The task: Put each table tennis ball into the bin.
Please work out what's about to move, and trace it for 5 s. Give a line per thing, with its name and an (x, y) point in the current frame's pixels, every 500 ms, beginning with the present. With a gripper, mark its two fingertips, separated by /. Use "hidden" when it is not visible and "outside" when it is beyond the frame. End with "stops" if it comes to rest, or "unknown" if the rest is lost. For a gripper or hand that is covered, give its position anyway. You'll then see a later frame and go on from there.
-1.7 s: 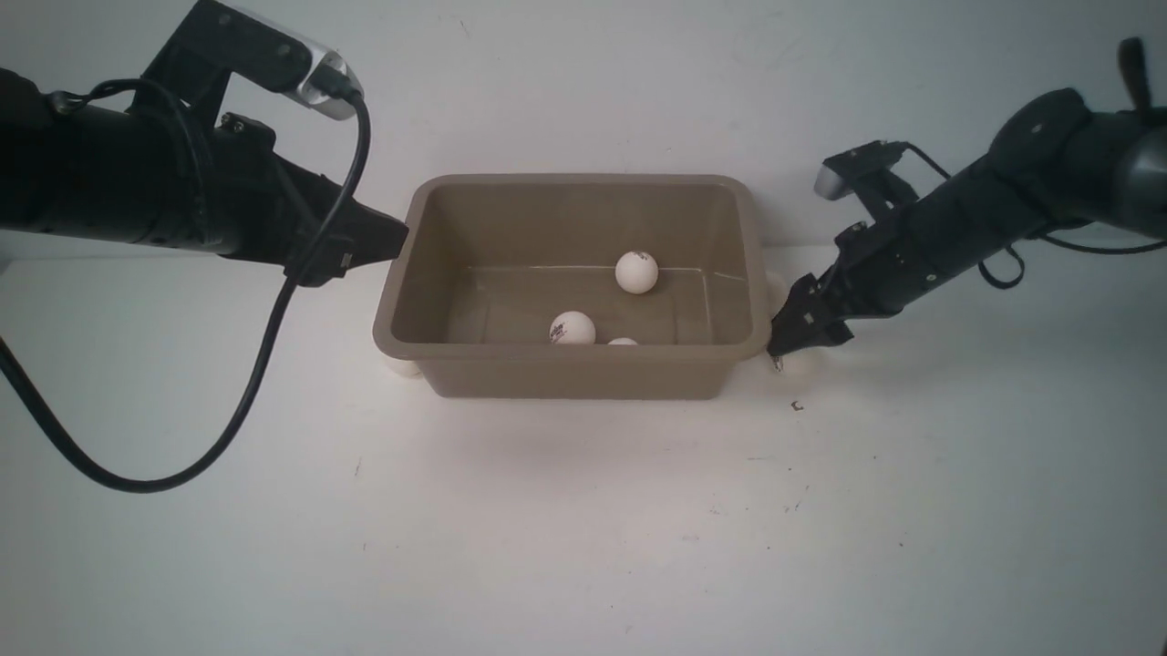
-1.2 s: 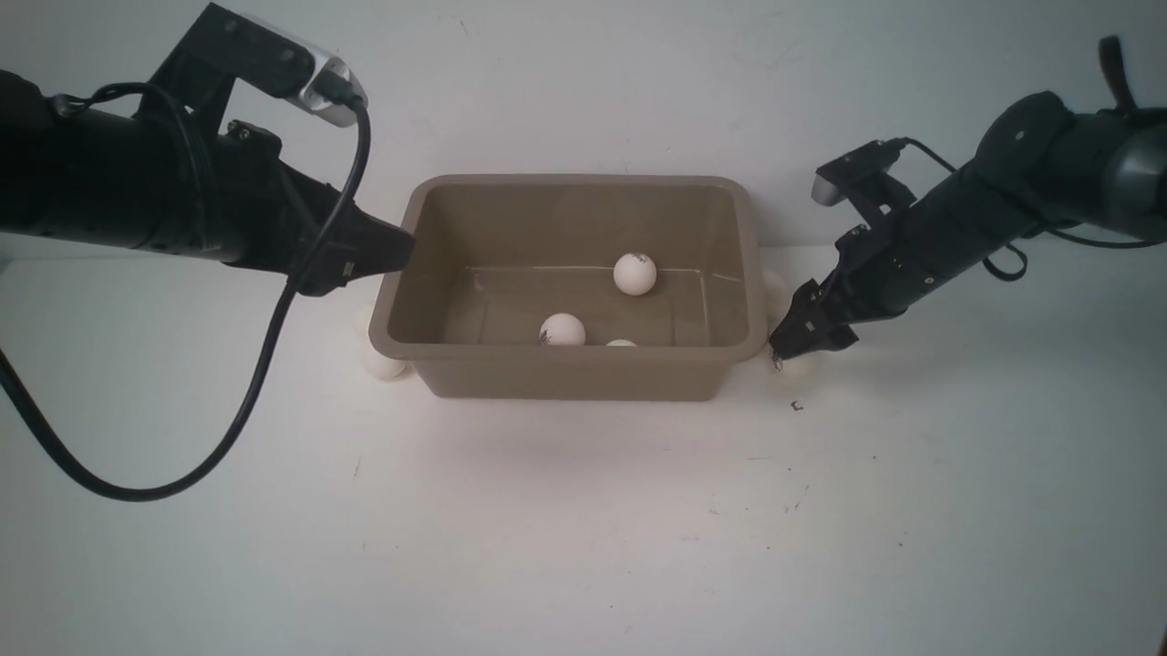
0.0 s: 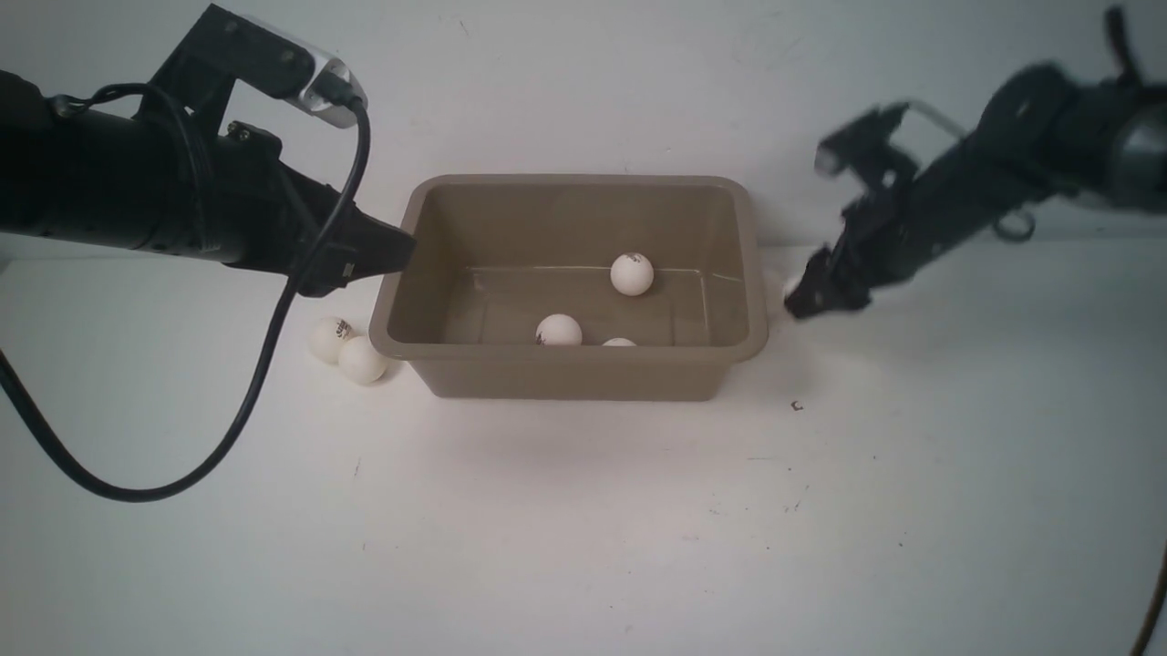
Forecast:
white table tennis ball: (802, 293) (719, 242) (685, 302) (680, 296) (682, 301) (681, 315) (680, 317) (679, 308) (679, 310) (680, 312) (682, 296)
white table tennis ball: (764, 293) (764, 293) (764, 293) (764, 293) (764, 293) (764, 293) (775, 279) (793, 255) (773, 214) (627, 266) (538, 285)
white table tennis ball: (618, 359) (615, 357) (615, 357) (615, 357) (615, 357) (615, 357) (615, 357) (615, 357) (615, 357) (610, 359) (594, 360)
robot's left gripper: (356, 219)/(403, 250) (356, 219)/(403, 249) (357, 219)/(404, 250) (358, 218)/(406, 248) (359, 218)/(406, 247) (359, 218)/(406, 248) (359, 219)/(407, 248) (365, 227)/(411, 257) (366, 227)/(412, 257) (344, 243)/(388, 281) (280, 218)/(325, 267)
robot's right gripper: (791, 313)/(814, 293) (690, 270)/(707, 249) (676, 255)/(706, 220) (815, 202)/(849, 173) (791, 260)/(820, 230) (766, 287)/(795, 257) (750, 301)/(780, 271) (761, 287)/(783, 266) (736, 220)/(750, 197) (628, 282)/(648, 248) (751, 108)/(787, 62)

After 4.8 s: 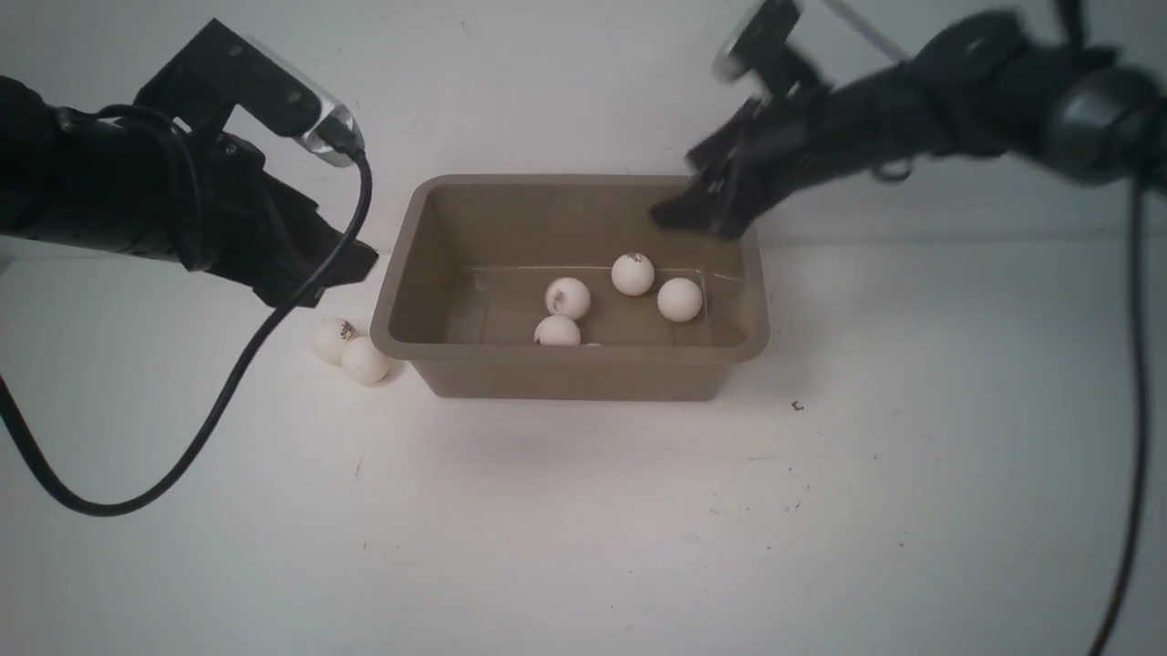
white table tennis ball: (567, 299) (494, 264) (480, 262) (480, 262) (480, 262) (480, 262) (480, 262) (480, 262) (480, 262) (480, 262) hidden
white table tennis ball: (332, 339) (332, 339) (332, 339) (335, 339) (339, 338) (340, 335) (333, 325) (334, 301) (371, 267) (439, 231) (492, 235)
white table tennis ball: (365, 359) (365, 359) (365, 359) (365, 359) (370, 360) (387, 362) (404, 362) stops
robot's left gripper: (316, 221)/(363, 261) (264, 291)/(289, 349) (276, 301)/(327, 326) (272, 311)/(322, 336) (279, 317)/(328, 342) (293, 317)/(342, 343) (284, 310)/(333, 335) (315, 300)/(349, 318) (278, 183)/(316, 208) (430, 217)/(460, 249) (485, 216)/(514, 251)
robot's right gripper: (658, 206)/(689, 160) (855, 79)/(892, 43) (855, 94)/(886, 60) (853, 100)/(882, 67) stops

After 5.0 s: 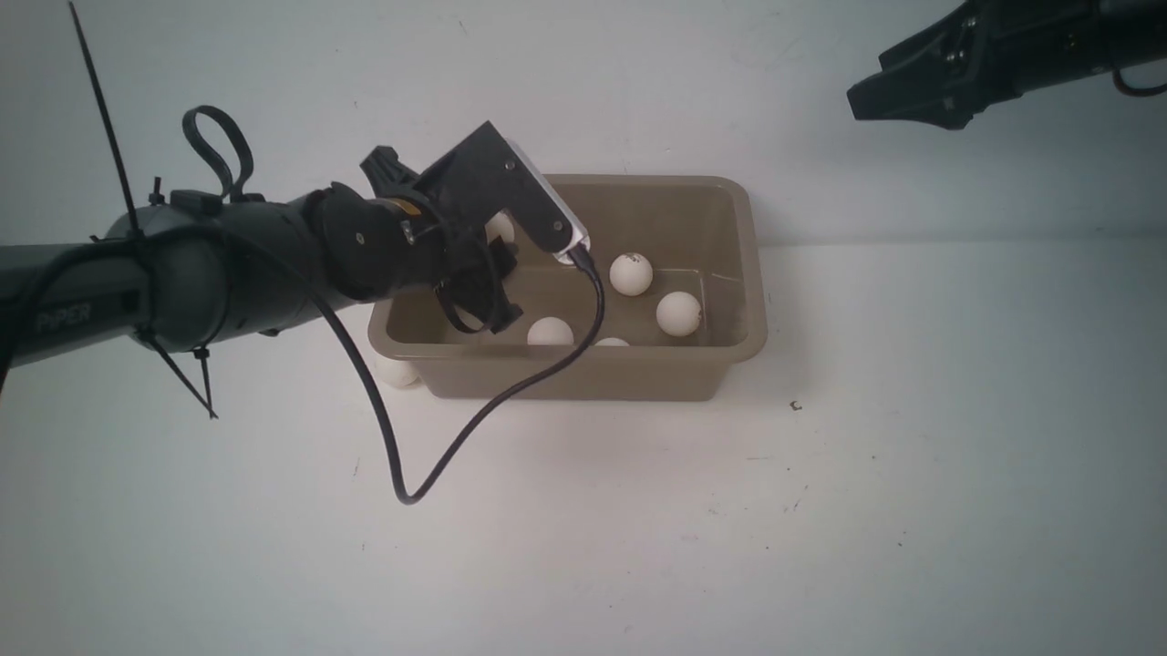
white table tennis ball: hidden hidden (480, 262) (481, 264) (483, 264) (484, 264) (493, 264) (519, 266) (555, 269) (576, 272) (589, 273)
white table tennis ball: (492, 235) (494, 317) (522, 295) (558, 299) (595, 303) (626, 303) (636, 302) stops
robot's left gripper: (485, 216)/(514, 251) (467, 190)/(513, 232) (395, 43)/(463, 75) (477, 142)/(538, 171) (294, 212)/(348, 241) (324, 292)/(354, 336) (322, 313)/(342, 356) (357, 341)/(376, 382) (358, 327)/(381, 367) (369, 337)/(392, 373) (387, 337)/(409, 374)

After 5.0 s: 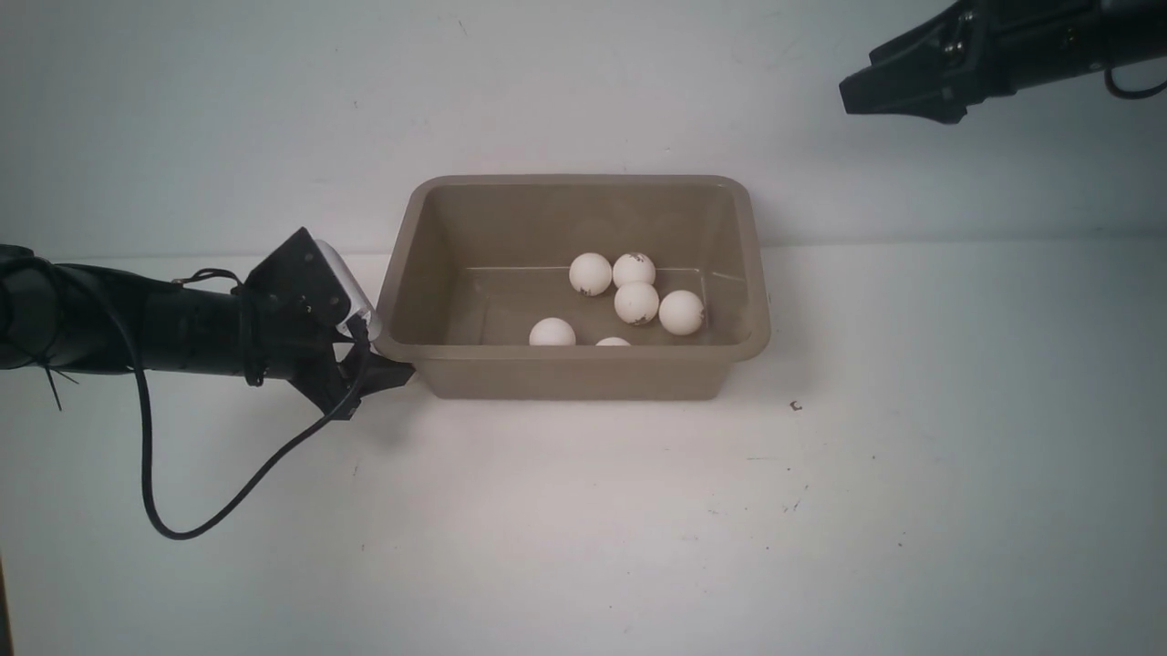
white table tennis ball: (401, 361) (397, 357) (297, 295) (446, 266) (507, 292) (535, 304) (555, 299) (572, 297) (585, 302) stops
robot's left gripper: (387, 337)/(409, 374) (392, 343)/(410, 368) (288, 288)/(312, 313) (455, 241)/(474, 273) (388, 178)/(436, 214) outside/(248, 5) outside outside outside outside outside
robot's right gripper: (845, 95)/(868, 70) (845, 95)/(868, 70) (845, 95)/(868, 70) (845, 95)/(868, 70) (847, 72)/(871, 45) outside outside outside (1119, 512)/outside (1094, 544)/outside (1165, 600)/outside

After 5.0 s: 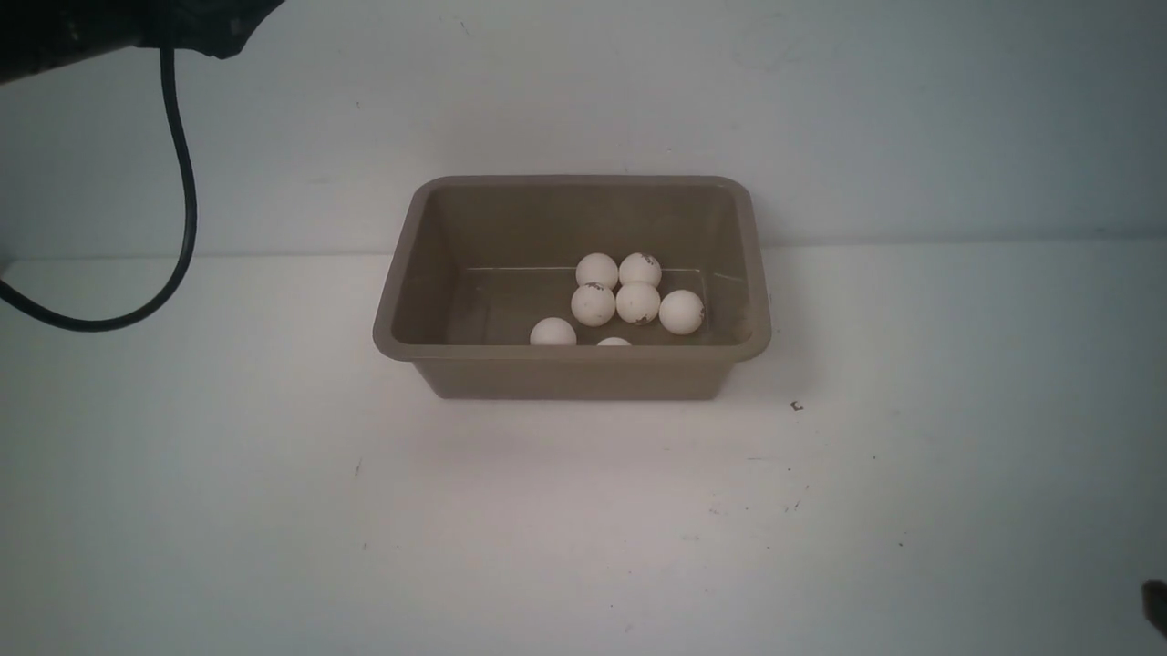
robot's left gripper: outside outside outside outside outside/(646, 28) outside (594, 37)/(645, 62) (453, 313)/(491, 336) (299, 298)/(352, 331) outside/(68, 590) outside
robot's right gripper: (1165, 600)/outside (1138, 651)/outside (1159, 649)/outside stops

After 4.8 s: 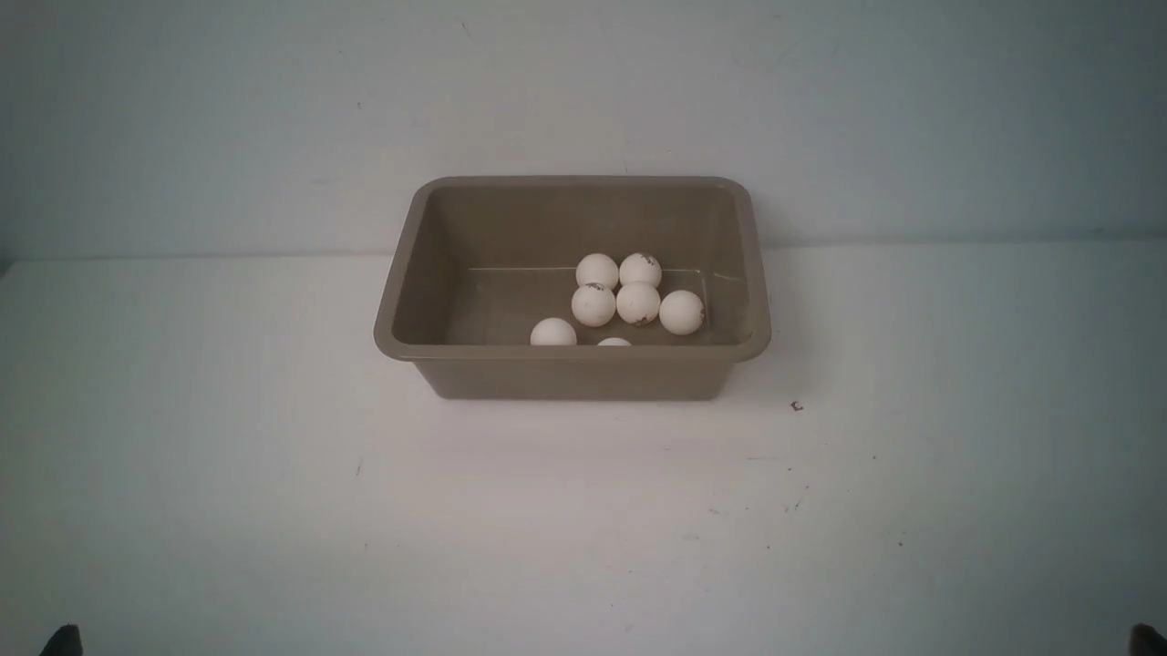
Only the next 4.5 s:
robot's left gripper: outside/(65, 649) outside stops
robot's right gripper: (1159, 648)/outside (1160, 648)/outside (1160, 648)/outside (1160, 648)/outside (1165, 644)/outside (1164, 619)/outside outside outside (1154, 654)/outside outside

